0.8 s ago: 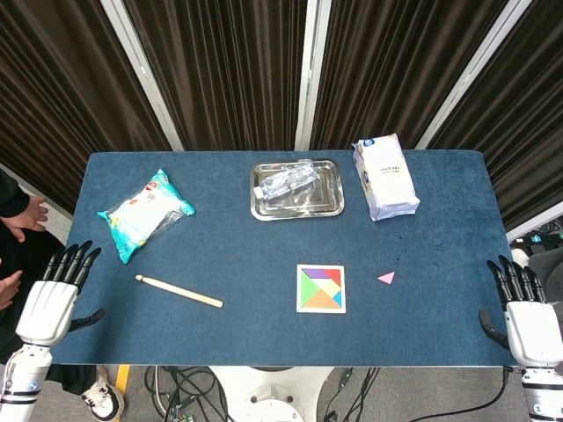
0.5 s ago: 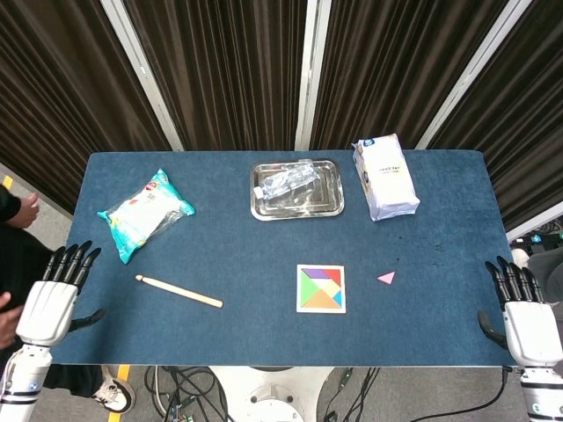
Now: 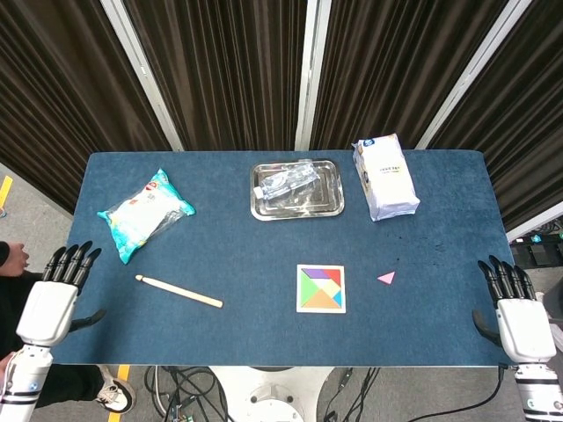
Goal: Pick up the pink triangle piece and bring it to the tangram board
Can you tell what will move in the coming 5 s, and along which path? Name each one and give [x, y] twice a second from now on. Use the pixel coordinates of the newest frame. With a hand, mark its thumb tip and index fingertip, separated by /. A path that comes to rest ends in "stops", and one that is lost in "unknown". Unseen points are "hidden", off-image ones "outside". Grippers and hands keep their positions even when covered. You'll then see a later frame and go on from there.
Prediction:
pink triangle piece: [387, 278] [387, 278] [387, 278] [387, 278] [387, 278] [387, 278] [387, 278] [388, 281] [387, 281] [377, 283] [357, 280]
right robot hand: [474, 310]/[479, 261] [441, 297]/[432, 250] [402, 287]/[382, 244] [391, 286]/[371, 248] [391, 285]/[376, 257] [391, 285]/[380, 265] [391, 285]/[383, 271] [392, 286]/[386, 275] [392, 286]/[386, 275] [381, 288]/[377, 277] [361, 286]/[356, 274]
person's left hand: [22, 245]/[28, 256] [22, 225]/[31, 228] [32, 221]/[44, 219] [23, 285]/[36, 280] [25, 250]/[33, 245] [29, 221]/[36, 217] [22, 267]/[30, 265] outside outside outside [5, 208]/[36, 213]
person's right hand: [13, 353]/[18, 363] [9, 323]/[19, 331] outside outside [16, 324]/[21, 337] [9, 334]/[15, 341] outside [9, 353]/[11, 361] [4, 344]/[10, 354] outside outside

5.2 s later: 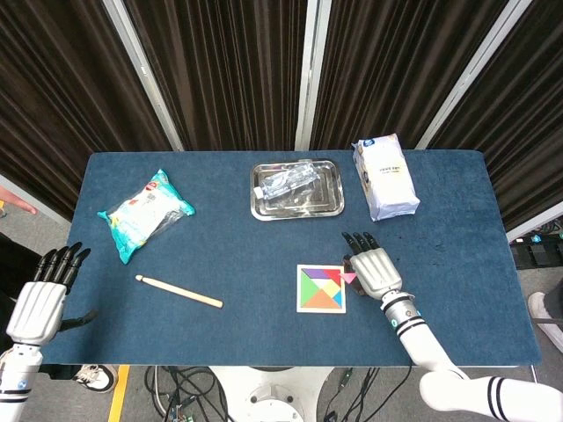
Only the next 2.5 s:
pink triangle piece: [348, 277] [328, 281] [322, 283] stops
right robot hand: [352, 283]/[347, 271] [333, 287]/[328, 275] [327, 288]/[323, 278] stops
person's left hand: [5, 208]/[36, 213] [19, 209]/[45, 217] [7, 234]/[17, 229] [11, 254]/[21, 249] [6, 250]/[16, 245] [4, 247]/[15, 244]

